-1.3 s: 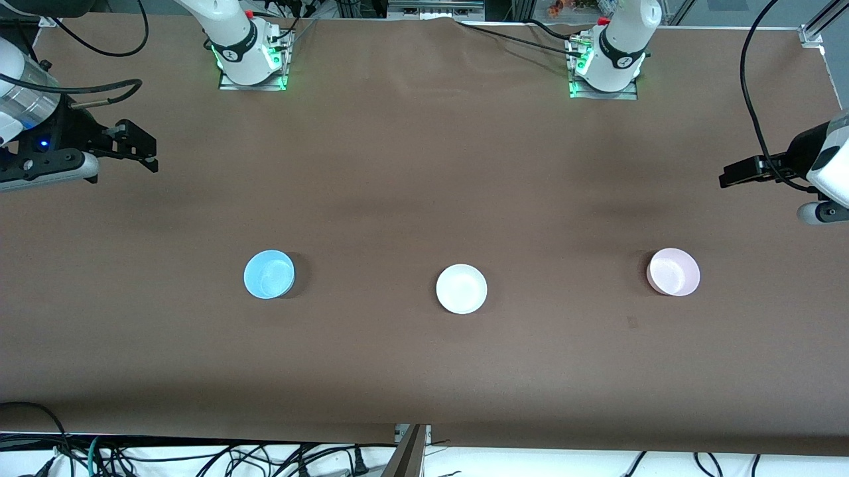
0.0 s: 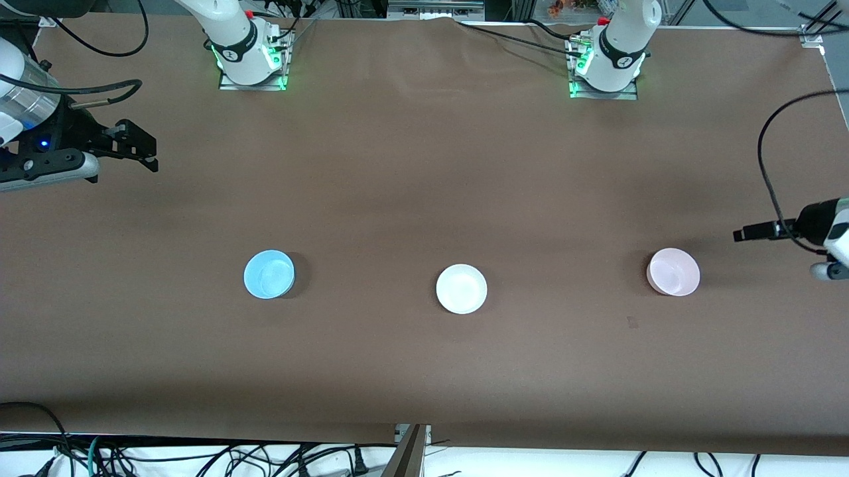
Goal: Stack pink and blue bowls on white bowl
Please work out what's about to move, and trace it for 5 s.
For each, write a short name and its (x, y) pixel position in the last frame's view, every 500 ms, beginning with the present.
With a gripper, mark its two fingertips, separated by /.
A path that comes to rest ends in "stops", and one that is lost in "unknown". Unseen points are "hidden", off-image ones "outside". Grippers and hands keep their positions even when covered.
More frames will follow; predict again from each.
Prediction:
pink bowl: (673, 272) (673, 272) (673, 272) (673, 272) (654, 276) (634, 282) (567, 280) (496, 280) (469, 286) (462, 288) (462, 288)
robot's left gripper: (736, 237)/(773, 234) (708, 265)/(738, 262) (695, 270)/(721, 270) (690, 269)/(708, 269) (694, 269)/(695, 269) (671, 276)/(672, 276) (586, 274)/(587, 274) (511, 273)/(512, 273) (482, 276)/(483, 276) stops
robot's right gripper: (98, 178)/(154, 169) (99, 179)/(154, 169) (99, 181)/(155, 170) (110, 187)/(164, 177) (118, 199)/(172, 188) (123, 204)/(176, 193) (131, 214)/(183, 203) (157, 237)/(203, 227) (192, 275)/(233, 267) (203, 278)/(242, 270) (222, 280)/(256, 274)

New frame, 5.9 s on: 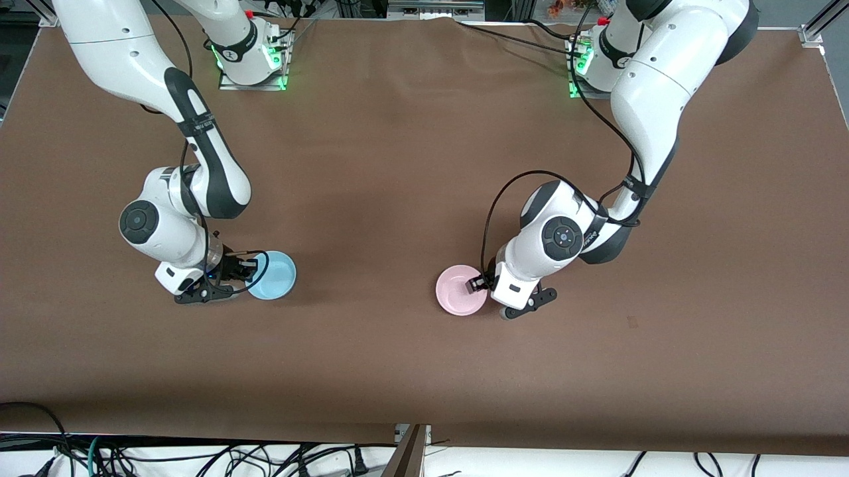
blue bowl: (271, 274) (326, 270) (395, 267) (457, 275) (461, 283) stops
robot's left gripper: (473, 288)/(493, 279) (510, 292)/(543, 279) (661, 258)/(710, 250) (721, 211)/(774, 204) stops
robot's right gripper: (248, 279)/(248, 279) (277, 276)/(277, 276) (379, 260)/(380, 260) (438, 266)/(439, 266) (439, 275)/(439, 275) (440, 278)/(441, 278) (441, 278)/(442, 278) (441, 278)/(442, 278) (436, 277)/(447, 281) (410, 277)/(444, 290) (273, 250)/(316, 262)

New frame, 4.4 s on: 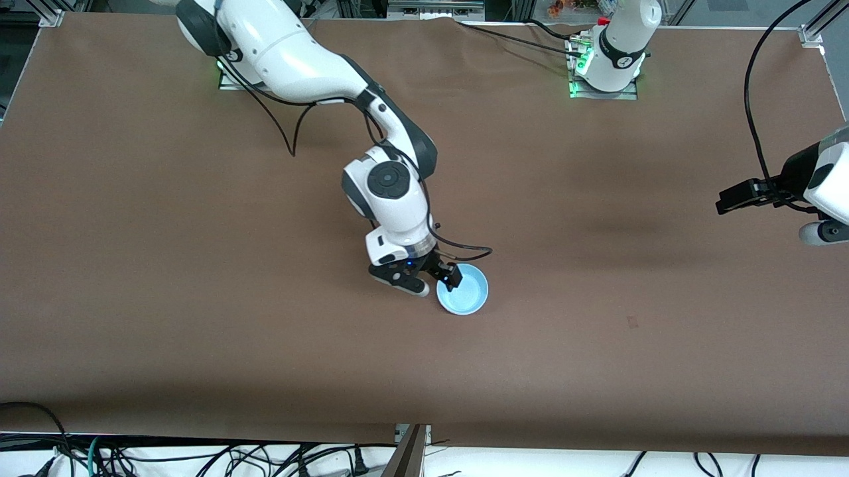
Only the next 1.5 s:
robot's right gripper: (416, 276)/(449, 288) (293, 257)/(335, 270) (154, 185)/(204, 189) (124, 153)/(175, 152)

